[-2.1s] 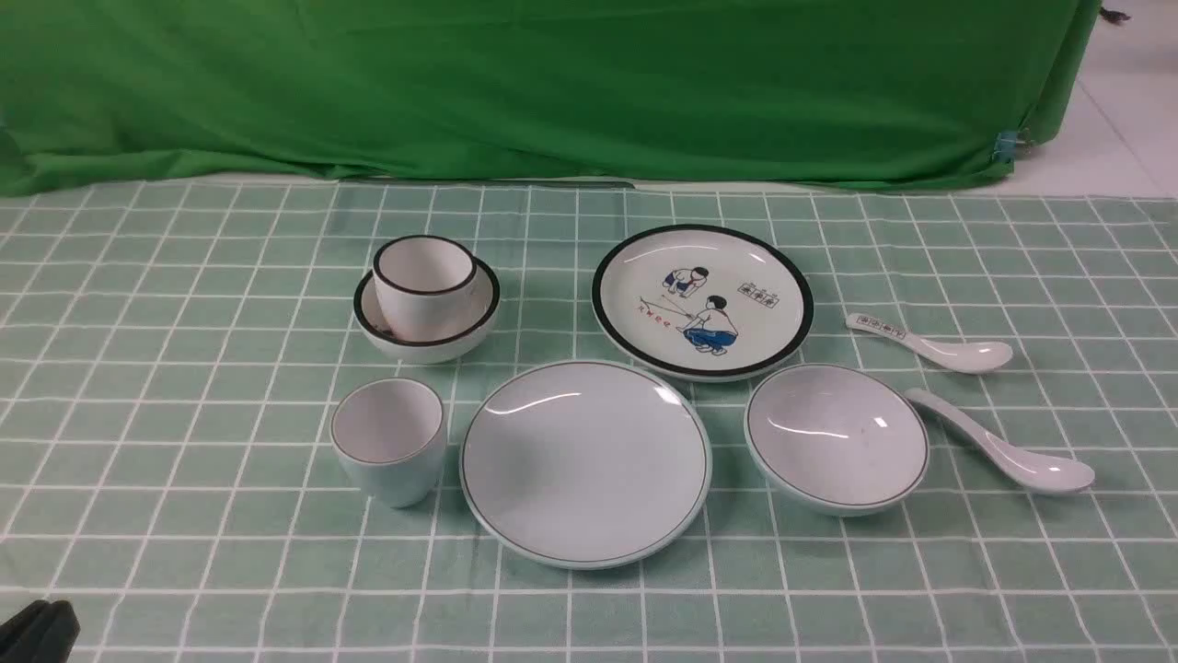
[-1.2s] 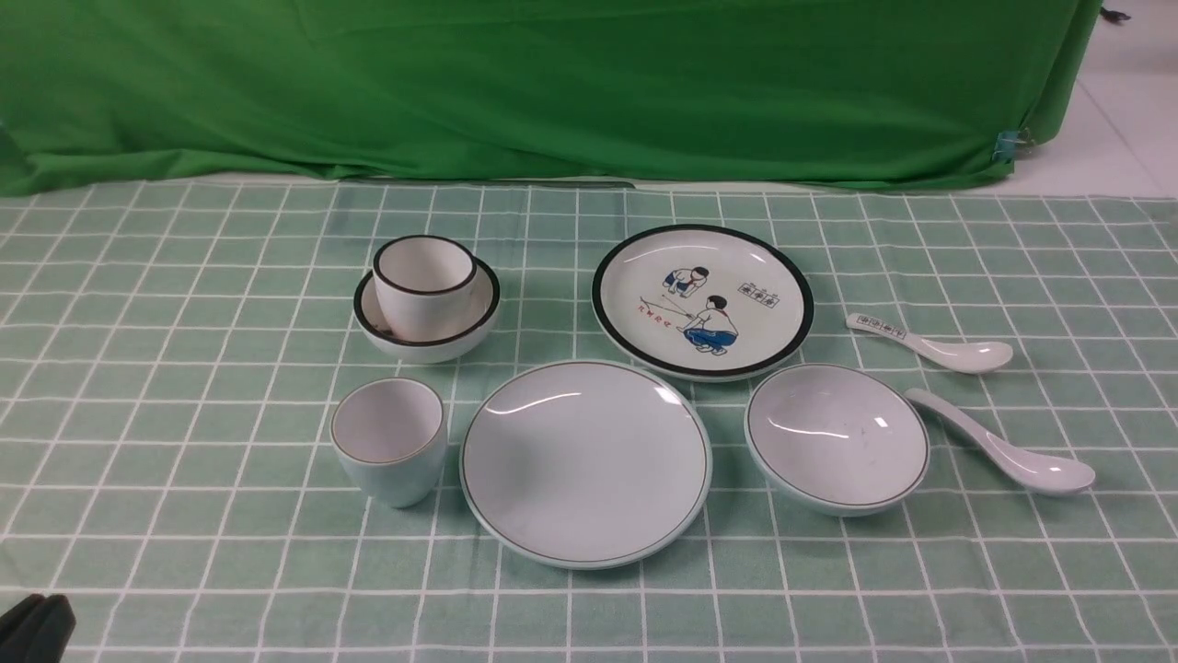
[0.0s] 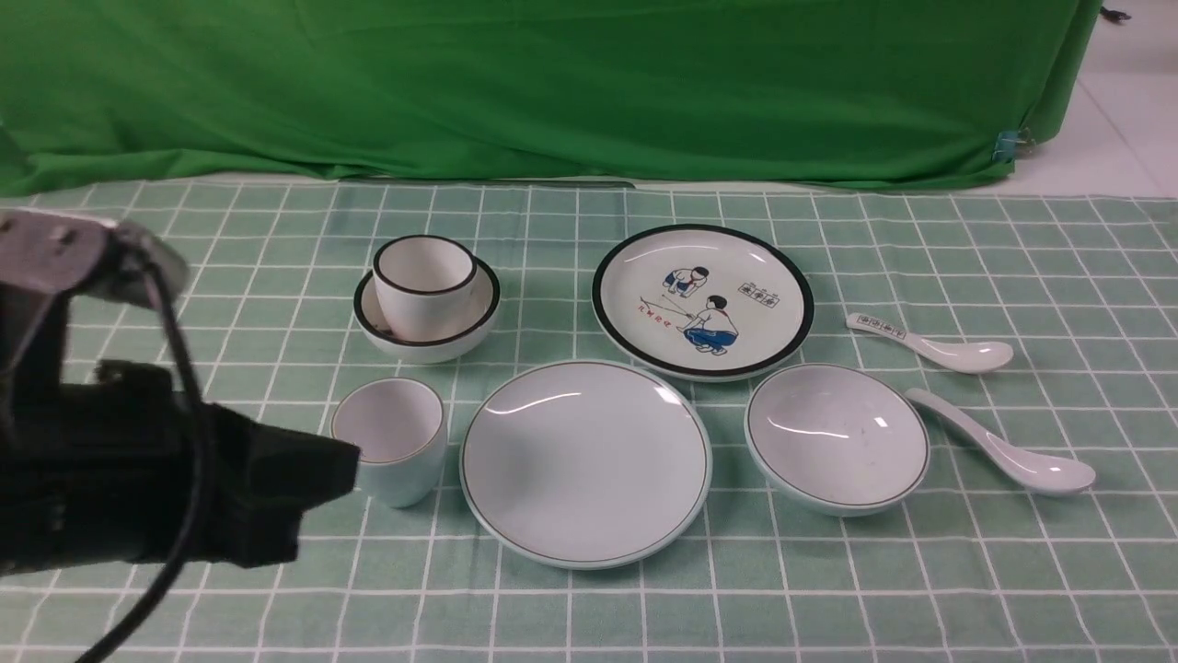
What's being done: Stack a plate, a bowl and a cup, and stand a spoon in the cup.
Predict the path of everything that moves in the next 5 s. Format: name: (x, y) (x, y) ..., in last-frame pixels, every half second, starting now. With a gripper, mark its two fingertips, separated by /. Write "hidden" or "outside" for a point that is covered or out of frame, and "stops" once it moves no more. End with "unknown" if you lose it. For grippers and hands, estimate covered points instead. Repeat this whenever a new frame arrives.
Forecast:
pale blue bowl: (836, 438) (836, 438) (836, 438) (836, 438) (841, 428) (752, 398) (640, 398) (606, 423) (599, 436) (595, 446) (595, 446)
robot's left gripper: (334, 474)/(337, 475) (423, 486)/(425, 488) (391, 469)/(393, 471) (236, 481)/(238, 485) (237, 507)/(239, 511) (231, 521)/(233, 525) (224, 518)/(227, 522) (222, 517)/(225, 521) (309, 559)/(311, 562) (387, 526)/(389, 528) (410, 397)/(440, 428)
robot's right gripper: outside outside (960, 498)/(988, 473) (780, 503)/(819, 450) (788, 508)/(808, 471) (754, 436)/(761, 424) (554, 460)/(559, 447) (546, 487)/(567, 452) (571, 449)/(590, 415) (802, 474)/(805, 468) (968, 645)/(973, 635)

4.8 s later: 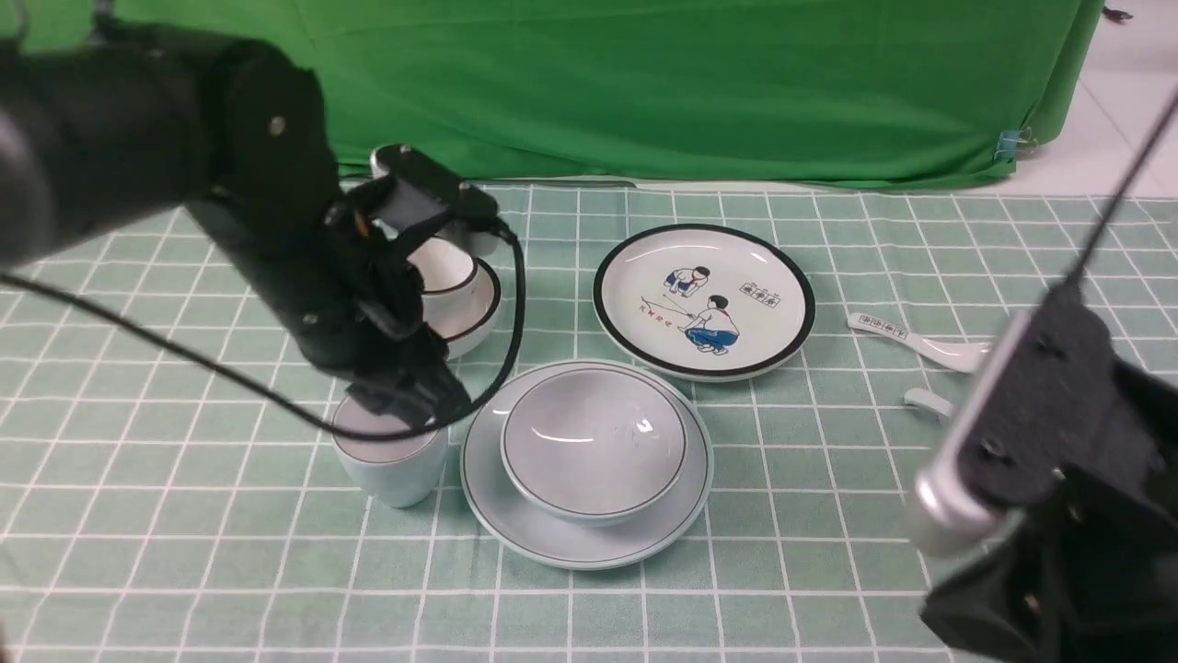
pale blue cup: (388, 442) (388, 442) (456, 434) (525, 426) (593, 418) stops
plain white ceramic spoon: (1005, 446) (1005, 446) (1005, 446) (1005, 446) (1005, 446) (1005, 446) (1005, 446) (1005, 450) (1005, 456) (964, 437) (831, 374)
robot's left gripper: (408, 397)/(426, 415) (418, 440)/(446, 471) (449, 390)/(452, 393) (628, 419)/(630, 422) (624, 442)/(628, 448) (622, 410)/(659, 449) (584, 222)/(598, 234) (393, 429)/(394, 430) (388, 425)/(390, 427) (389, 434)/(391, 436) (367, 419)/(369, 421)
robot's right gripper: (928, 586)/(932, 577) outside/(989, 660) (977, 652)/(986, 636) (1015, 589)/(1025, 574) (1015, 588)/(1027, 572) (1016, 548)/(1070, 489) (985, 412)/(1032, 381) (927, 426)/(965, 398) (911, 433)/(946, 403) (940, 438)/(946, 433) (765, 265)/(775, 260)

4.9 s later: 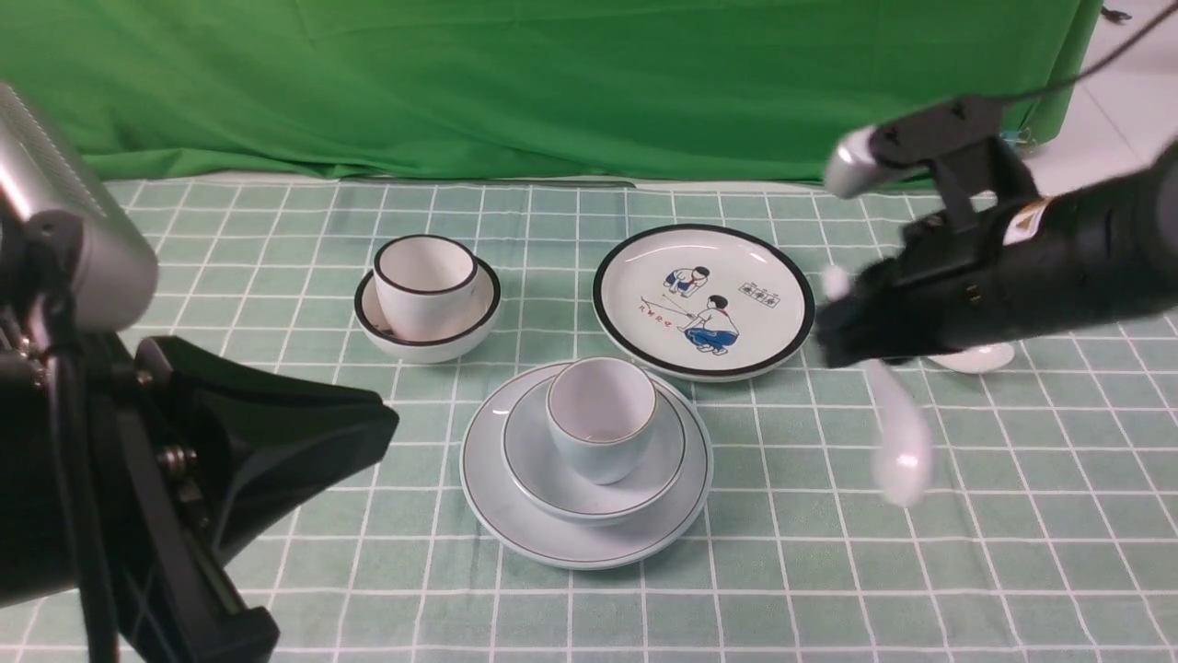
plain white ceramic spoon: (883, 390) (622, 308) (598, 344) (596, 354) (593, 363) stops
robot's left gripper: (372, 422)/(373, 424) (364, 417)/(365, 419) (362, 415)/(363, 417) (361, 415)/(363, 417) (324, 400)/(326, 403) (138, 490)/(140, 492) (253, 633)/(255, 635) outside stops
robot's right gripper: (829, 306)/(838, 301) (592, 222)/(603, 216) (570, 273)/(580, 268) (560, 304)/(596, 284) (551, 223)/(614, 190) (801, 410)/(810, 401) (909, 522)/(918, 511) (1065, 483)/(1075, 473) outside outside outside

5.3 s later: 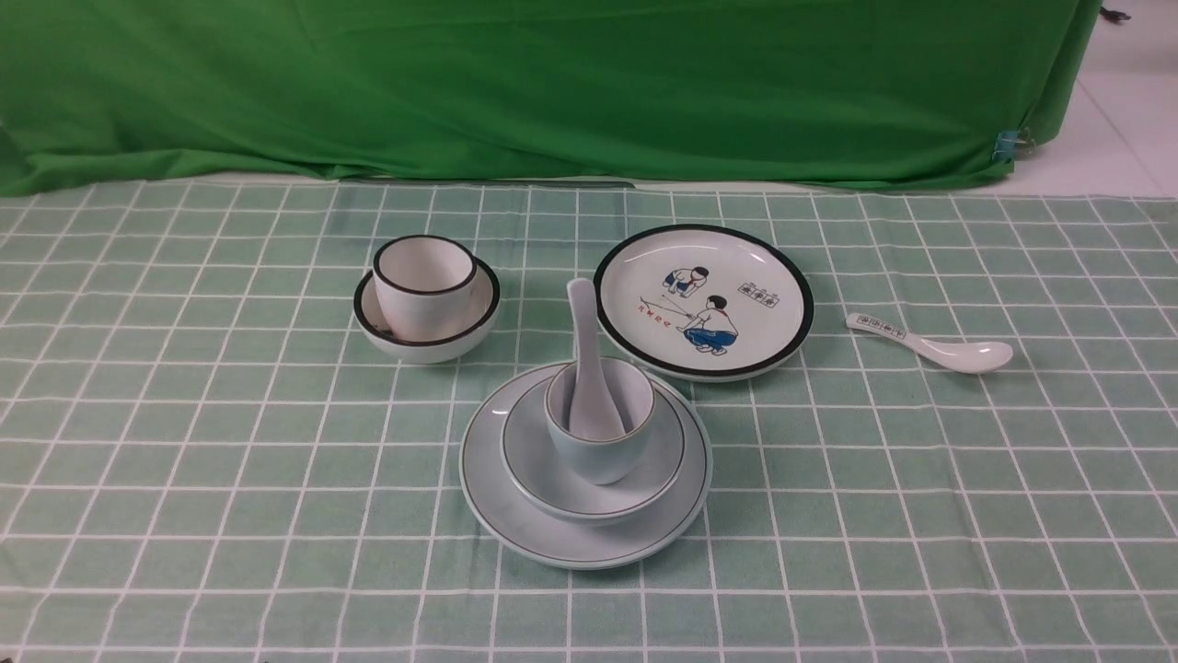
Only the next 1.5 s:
robot's left gripper: outside (164, 592)/(167, 593) (42, 614)/(45, 614) (42, 614)/(45, 614)

